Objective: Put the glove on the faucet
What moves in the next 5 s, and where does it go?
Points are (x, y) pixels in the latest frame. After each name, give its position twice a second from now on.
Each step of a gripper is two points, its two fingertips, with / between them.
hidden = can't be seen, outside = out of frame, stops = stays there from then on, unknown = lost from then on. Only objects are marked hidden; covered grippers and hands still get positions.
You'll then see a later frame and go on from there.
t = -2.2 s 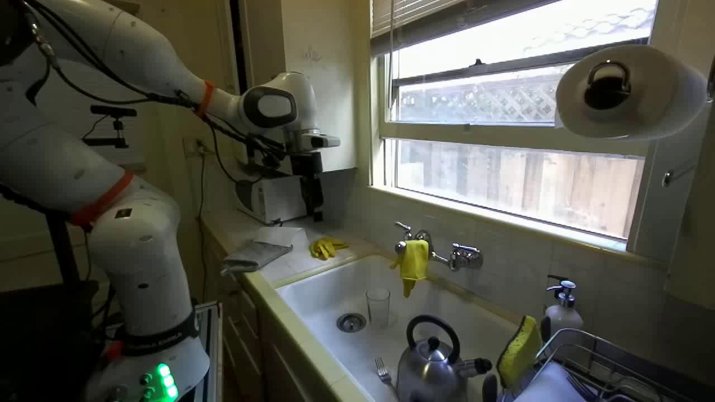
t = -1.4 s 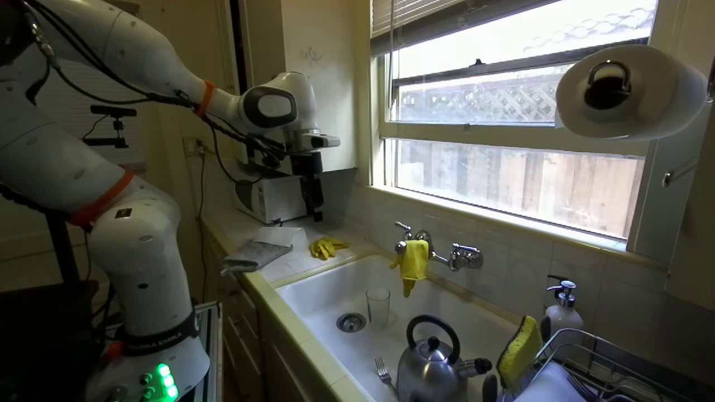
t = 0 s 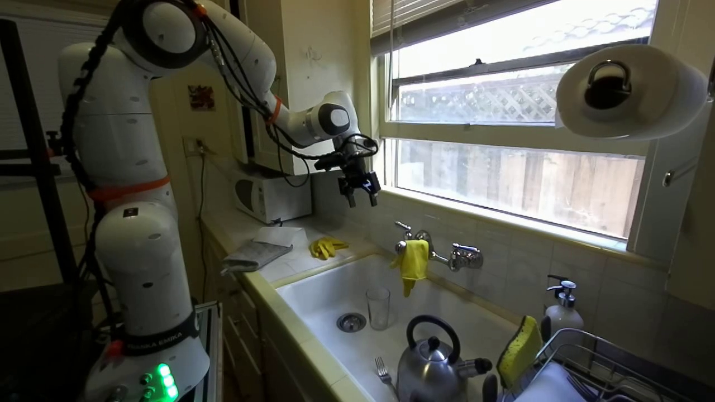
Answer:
gripper: (375, 206)/(355, 207) (379, 218)/(357, 216) (361, 229)/(340, 224) (361, 226)/(343, 216) (355, 240)/(342, 226) (354, 242)/(342, 228) (353, 244)/(340, 231) (352, 248)/(339, 235) (351, 247)/(344, 239) (348, 244)/(347, 243) (353, 236)/(353, 235)

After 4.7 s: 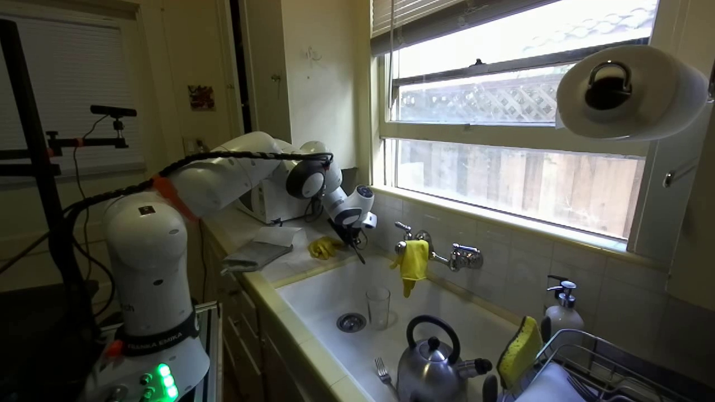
yellow rubber glove: (326, 248) (331, 244) (333, 243) (336, 243) (337, 245) (337, 247) (334, 245) (329, 232) (332, 216) (329, 213) (349, 208)
gripper: (347, 244)/(347, 244) (356, 227)/(355, 227) (348, 224)/(347, 223) (343, 226)/(342, 225) (347, 233)/(346, 233) (347, 237)/(346, 236) (346, 222)/(346, 222) (336, 198)/(336, 198) (329, 183)/(329, 183) (334, 181)/(334, 181) (355, 179)/(354, 179)

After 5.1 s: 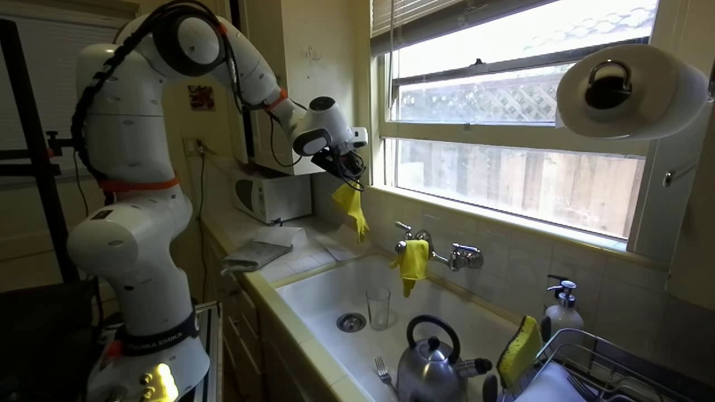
yellow rubber glove: (352, 208) (367, 211) (387, 218) (388, 225) (396, 229) (407, 229) (410, 229) (412, 231) (412, 236) (413, 242) (421, 250)
gripper: (358, 178)/(358, 178) (366, 176)/(366, 176) (391, 182)/(391, 182) (397, 190)/(397, 189) (410, 199)/(409, 199) (428, 203)/(428, 202) (431, 201)/(431, 201) (437, 209)/(437, 209) (437, 211)/(437, 210) (444, 225)/(444, 224) (459, 239)/(459, 237)

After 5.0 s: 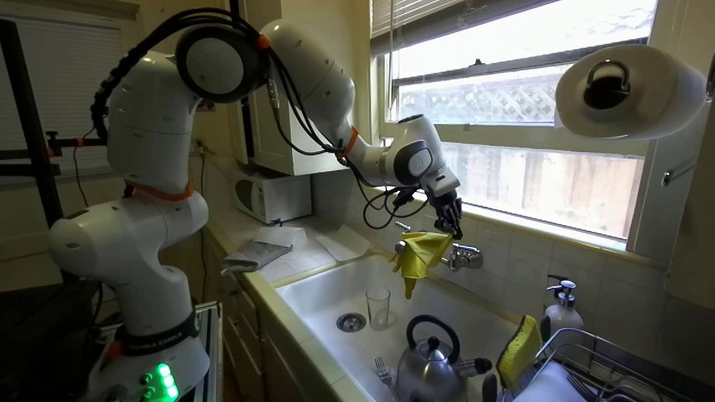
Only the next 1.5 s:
gripper: (459, 239)/(459, 237) (458, 243)/(465, 231) (439, 216)/(451, 200) (431, 195)/(438, 182)

